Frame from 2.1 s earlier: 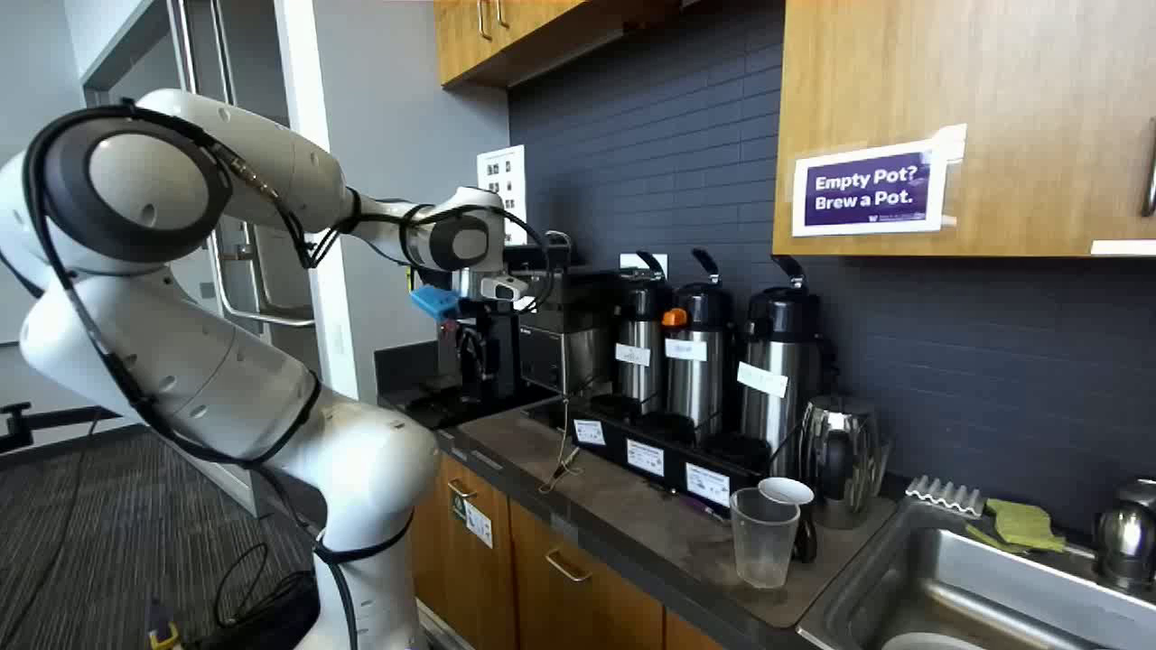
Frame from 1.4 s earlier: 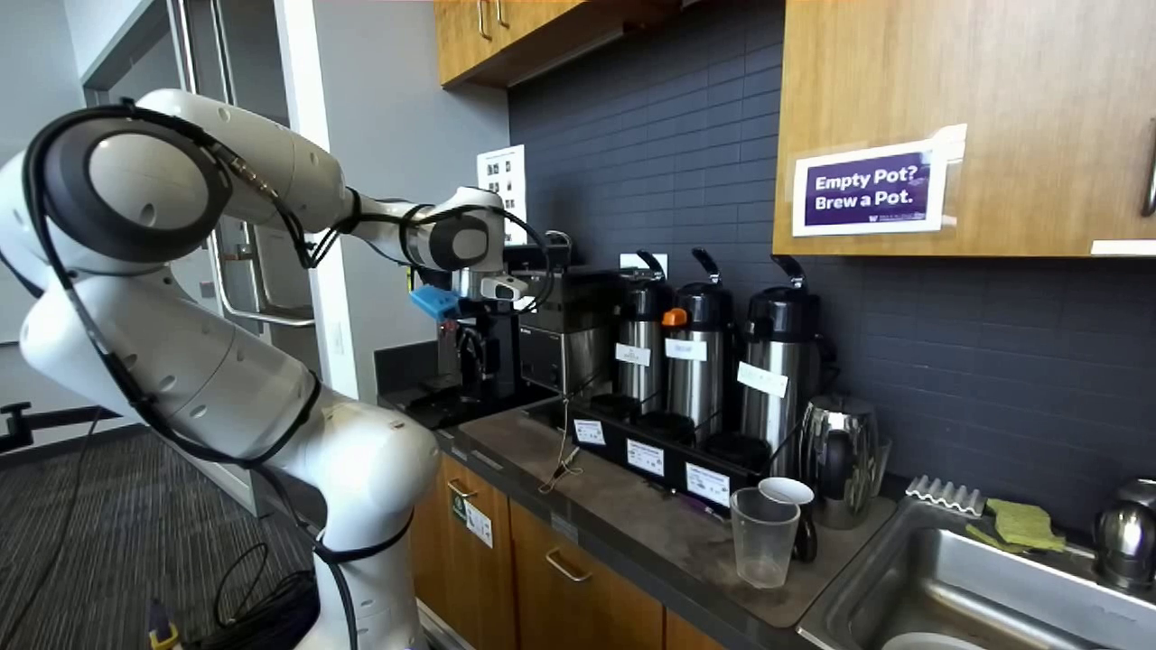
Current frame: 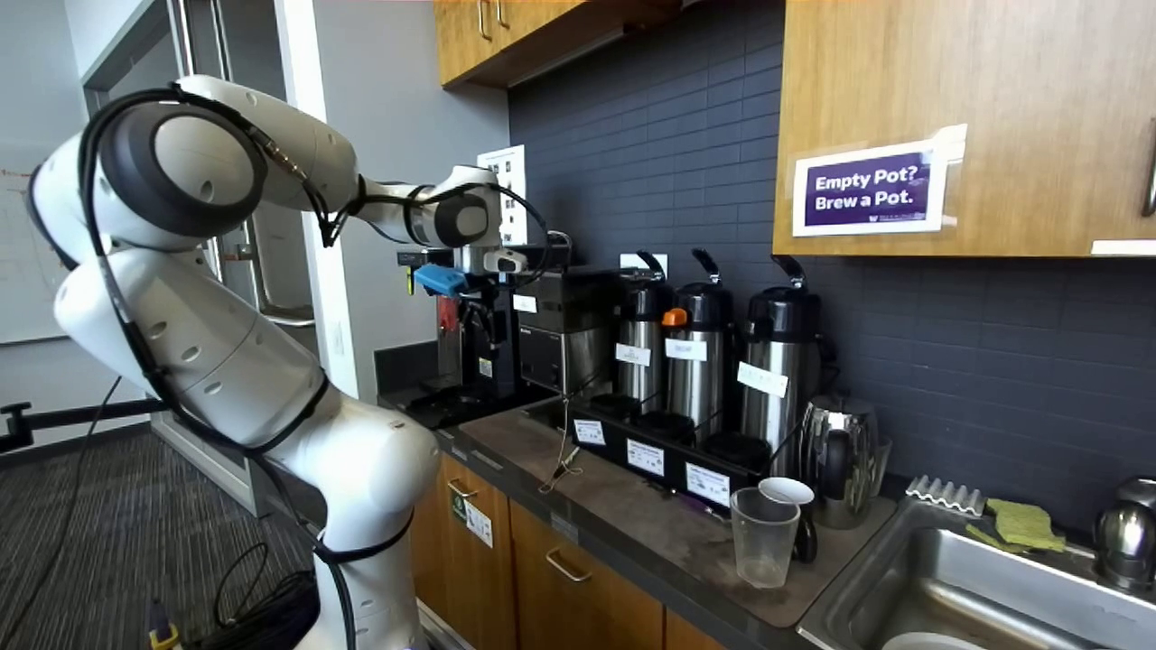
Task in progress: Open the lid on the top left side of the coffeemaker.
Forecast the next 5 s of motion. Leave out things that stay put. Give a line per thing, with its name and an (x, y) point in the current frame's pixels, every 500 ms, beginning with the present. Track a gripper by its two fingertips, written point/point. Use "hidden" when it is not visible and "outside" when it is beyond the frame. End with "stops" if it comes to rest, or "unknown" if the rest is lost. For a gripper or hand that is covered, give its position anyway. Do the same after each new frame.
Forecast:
gripper: (494, 361)/(472, 348) (501, 334)/(476, 324) (507, 319)/(481, 312) (510, 309)/(483, 303) (512, 296)/(484, 293) (515, 278)/(486, 277) (514, 268)/(485, 268) (515, 266)/(485, 265) (524, 267)/(494, 267) (530, 266)/(500, 266) (534, 266)/(504, 264)

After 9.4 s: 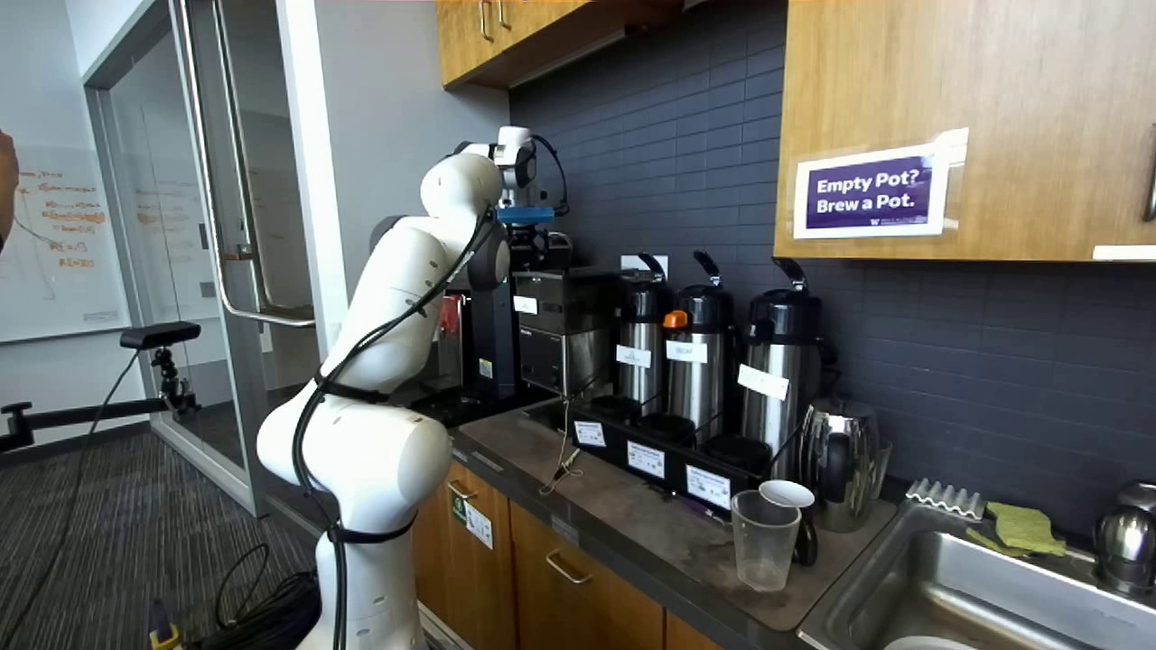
gripper: (537, 269)/(508, 270) (536, 270)/(523, 271) (536, 270)/(523, 271) (536, 270)/(523, 271) (536, 269)/(523, 270) (535, 267)/(522, 268) (537, 261)/(523, 262) (537, 260)/(524, 262) (538, 258)/(524, 260) (533, 248)/(520, 250) (529, 241)/(516, 243)

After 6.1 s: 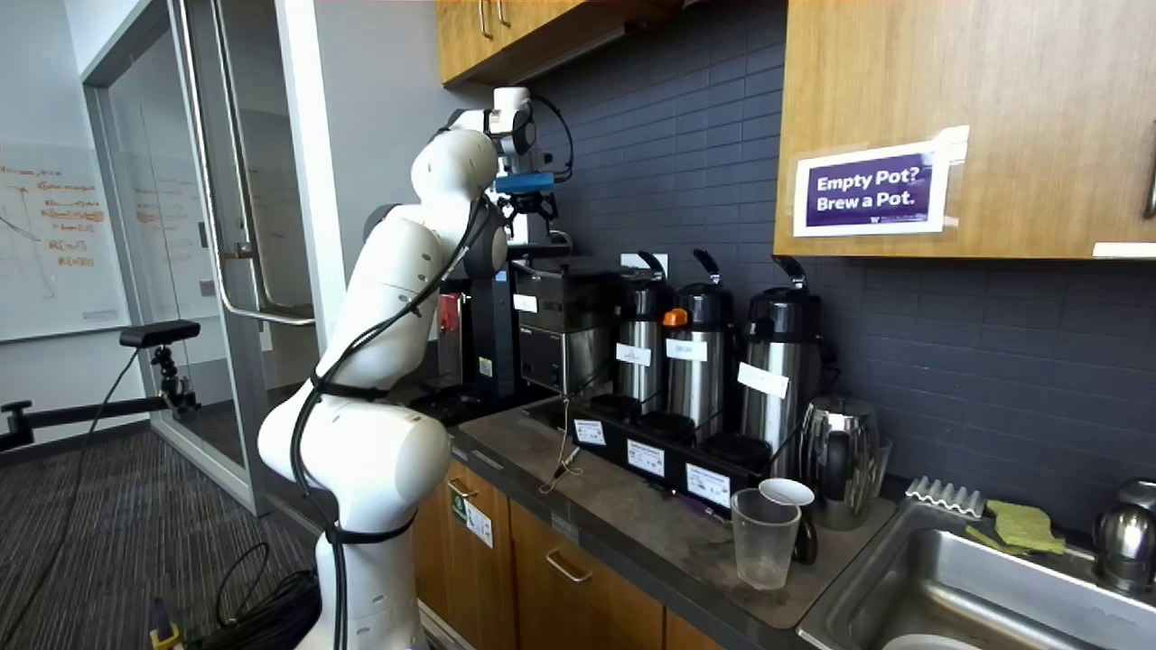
gripper: (548, 236)/(515, 239) (546, 244)/(514, 244) (542, 248)/(510, 247) (542, 252)/(510, 250) (546, 253)/(513, 251) (547, 256)/(515, 254) (545, 261)/(513, 259) (540, 265)/(519, 264) stops

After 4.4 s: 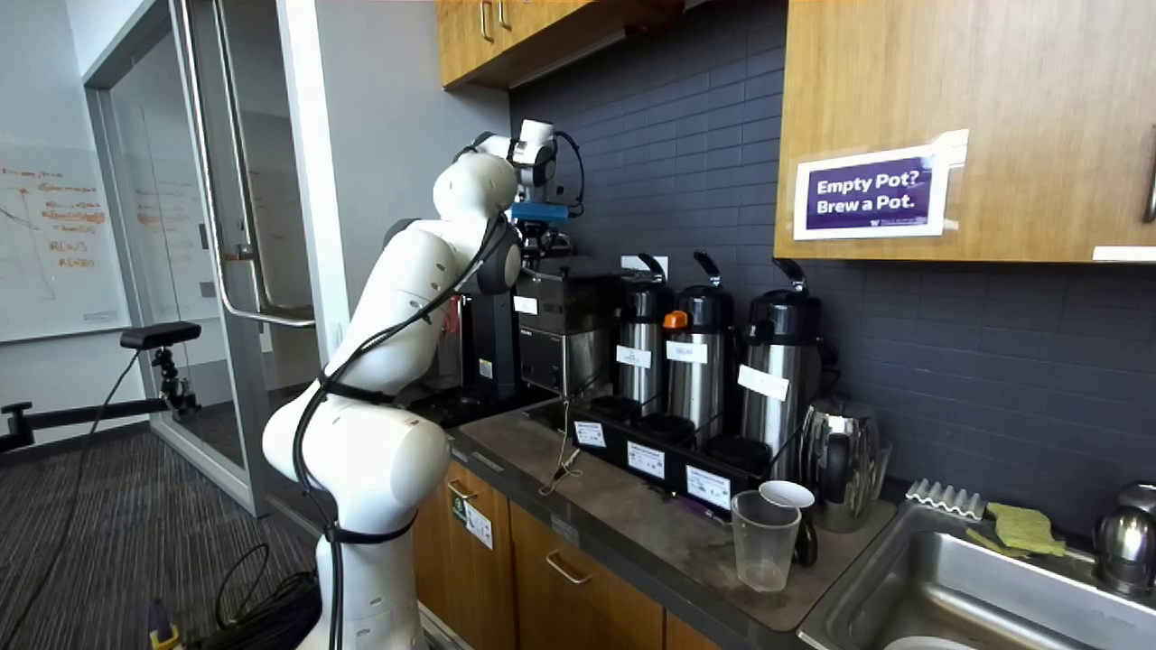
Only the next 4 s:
gripper: (537, 263)/(523, 262) (537, 259)/(523, 259) (538, 257)/(523, 256) (538, 255)/(524, 254) (545, 226)/(530, 226) (556, 187)/(540, 188) (547, 203)/(531, 201) (540, 248)/(526, 246) (532, 303)/(521, 300)

